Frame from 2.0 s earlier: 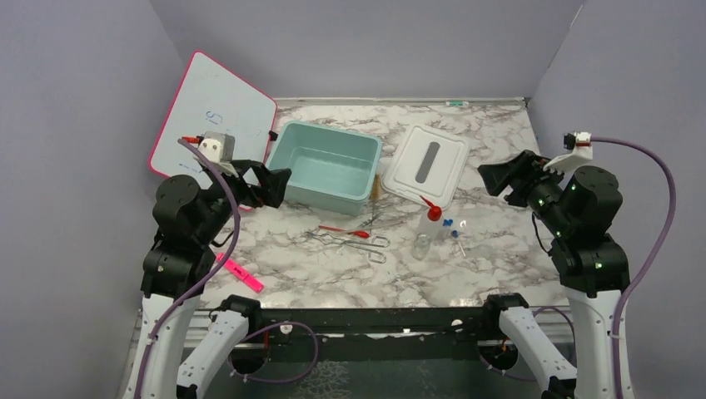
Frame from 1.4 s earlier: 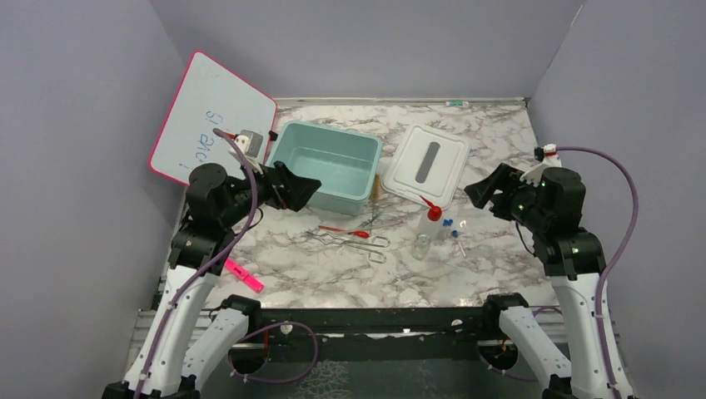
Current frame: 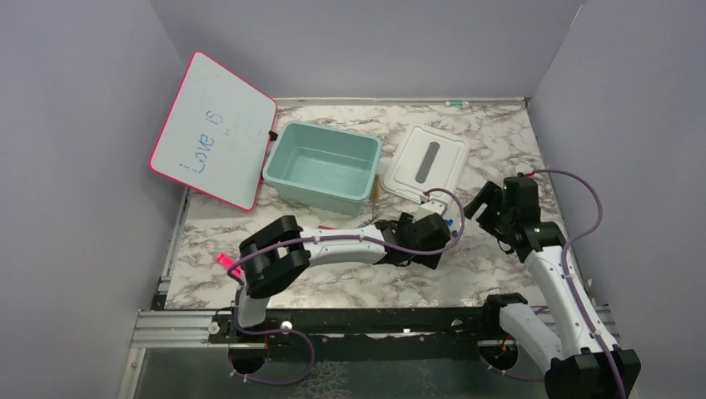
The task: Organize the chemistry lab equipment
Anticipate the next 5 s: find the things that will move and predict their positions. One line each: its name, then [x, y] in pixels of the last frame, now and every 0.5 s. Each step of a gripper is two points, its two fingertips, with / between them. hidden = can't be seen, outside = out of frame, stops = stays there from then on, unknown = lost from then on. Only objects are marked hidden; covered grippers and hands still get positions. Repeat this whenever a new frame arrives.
robot's left gripper: [409, 245]/[434, 256] [412, 242]/[428, 249] [407, 243]/[421, 250] [362, 171]/[378, 174] [302, 147]/[317, 145] [303, 154]/[317, 152] [297, 160]/[312, 156] [289, 150]/[312, 144] [357, 132]/[388, 144] [408, 210]/[440, 218] [422, 213]/[455, 215]
robot's right gripper: [466, 210]/[488, 226] [464, 209]/[486, 225] [464, 209]/[486, 224] [462, 207]/[483, 221] [460, 208]/[481, 221] [458, 208]/[480, 221] [459, 207]/[480, 220] [460, 203]/[482, 216] [472, 196]/[492, 207] [473, 205]/[495, 220] [469, 217]/[490, 233]

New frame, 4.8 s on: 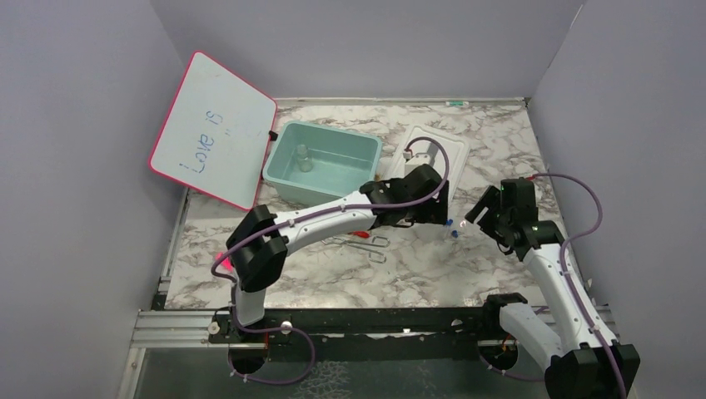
wash bottle with red nozzle: [429, 222] hidden hidden hidden hidden [322, 160] stops
robot's left gripper: [412, 213]/[445, 216] [421, 219]/[453, 223] [424, 217]/[444, 222] [418, 196]/[439, 203] [334, 146]/[355, 145] [314, 151]/[332, 147] [318, 162]/[335, 158] [314, 162]/[336, 156] [311, 161]/[337, 155] [298, 141]/[330, 134] [291, 193]/[321, 192]
robot's right gripper: [469, 215]/[490, 231] [473, 215]/[494, 233] [475, 214]/[495, 231] [471, 210]/[491, 226] [465, 211]/[485, 226] [462, 212]/[482, 226] [461, 212]/[481, 226] [461, 213]/[481, 227] [461, 213]/[481, 227] [456, 213]/[477, 225] [430, 216]/[448, 223]

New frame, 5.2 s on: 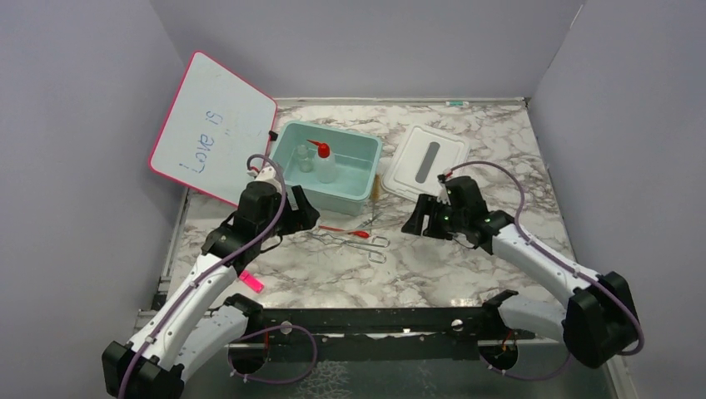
metal crucible tongs: [352, 244] [352, 244] [352, 245] [354, 251] [355, 257] [356, 259] [355, 258] [350, 249] [336, 189] [330, 162] [328, 169]
robot's left gripper: [293, 218]/[318, 213] [293, 239]/[309, 230] [303, 235]/[312, 228] [308, 231]/[309, 231] [317, 221]/[317, 221] [323, 220]/[323, 220] [321, 220]/[321, 220] [307, 202]/[325, 200] [245, 146]/[279, 143] [231, 150]/[270, 147] [240, 152]/[278, 151]
robot's right gripper: [404, 228]/[423, 231] [380, 236]/[398, 234] [382, 238]/[398, 237] [382, 236]/[398, 235] [375, 237]/[391, 230] [352, 265]/[366, 253] [348, 256]/[350, 255] [345, 249]/[345, 249] [334, 190]/[334, 190] [331, 145]/[331, 145] [323, 177]/[323, 177]

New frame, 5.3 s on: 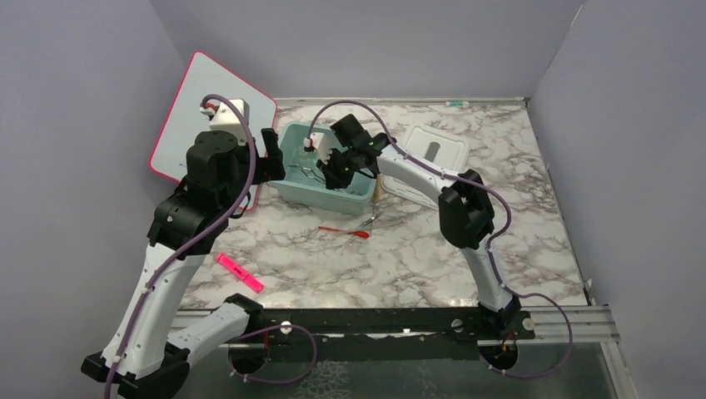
robot's left gripper: [242, 153]/[280, 152] [243, 155]/[281, 154] [252, 164]/[288, 164] [281, 183]/[313, 182] [289, 198]/[316, 195] [286, 192]/[312, 188] [283, 193]/[310, 189] [280, 192]/[308, 187] [279, 190]/[306, 185] [274, 184]/[302, 179] [249, 167]/[280, 160]
robot's right gripper: [327, 188]/[327, 188] [324, 193]/[326, 188] [329, 175]/[335, 168] [401, 198]/[415, 196] [391, 243]/[403, 240] [361, 248]/[371, 242] [354, 248]/[360, 243] [352, 247]/[364, 239] [349, 249]/[354, 245] [339, 248]/[342, 245] [345, 253]/[346, 252]

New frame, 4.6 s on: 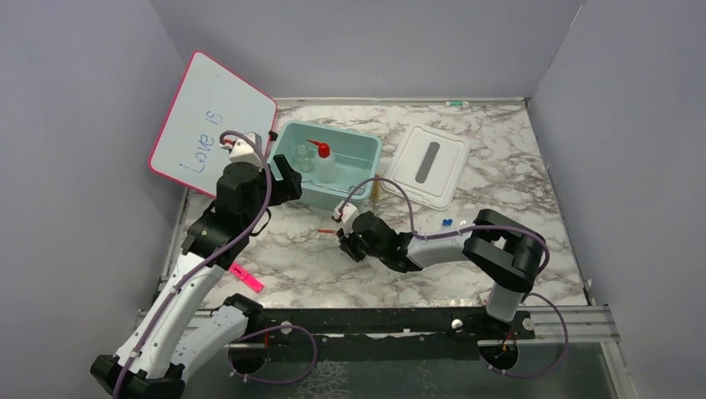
robot's left gripper: [270, 179]/[299, 174] [242, 165]/[274, 159] [240, 176]/[271, 168] [250, 192]/[280, 184] [259, 194]/[288, 187] [287, 211]/[314, 207] [308, 234]/[326, 224] [327, 237]/[336, 227] [332, 231]/[338, 225] [338, 231]/[338, 231] [334, 233]/[334, 233]
robot's right gripper: [340, 247]/[342, 246] [343, 246]/[344, 245] [332, 172]/[333, 171] [331, 191]/[332, 190] [325, 189]/[330, 180] [369, 194]/[380, 188] [388, 226]/[399, 223] [381, 224]/[391, 221] [380, 226]/[390, 223] [381, 226]/[390, 223] [380, 234]/[392, 229]

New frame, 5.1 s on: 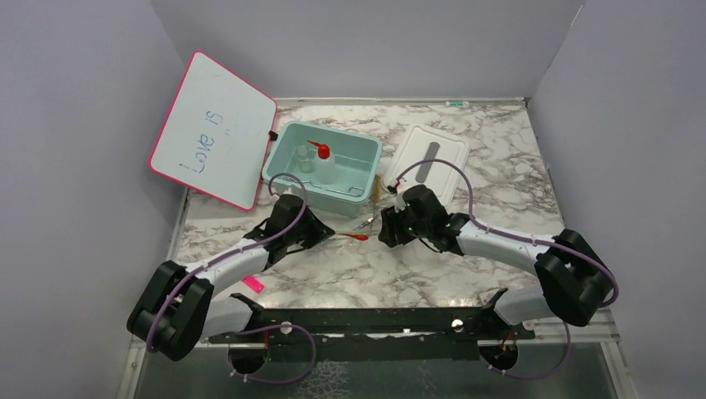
clear plastic pipette: [349, 230] [350, 232] [350, 233] [349, 230] [341, 184] [313, 143] [313, 169] [316, 178] stops
robot's left gripper: [334, 232]/[334, 232] [331, 231]/[331, 231] [328, 236]/[328, 236] [320, 219]/[324, 217] [270, 167]/[291, 160] [230, 174]/[257, 165] [238, 182]/[267, 173] [240, 183]/[269, 174] [259, 195]/[287, 188] [278, 204]/[304, 197] [279, 203]/[306, 196]
robot's right gripper: [379, 238]/[391, 231] [365, 240]/[375, 229] [357, 245]/[360, 238] [354, 239]/[354, 239] [342, 193]/[343, 192] [313, 151]/[313, 151] [319, 181]/[319, 180] [318, 189]/[322, 182] [344, 178]/[351, 170] [377, 232]/[388, 226] [359, 235]/[367, 229]

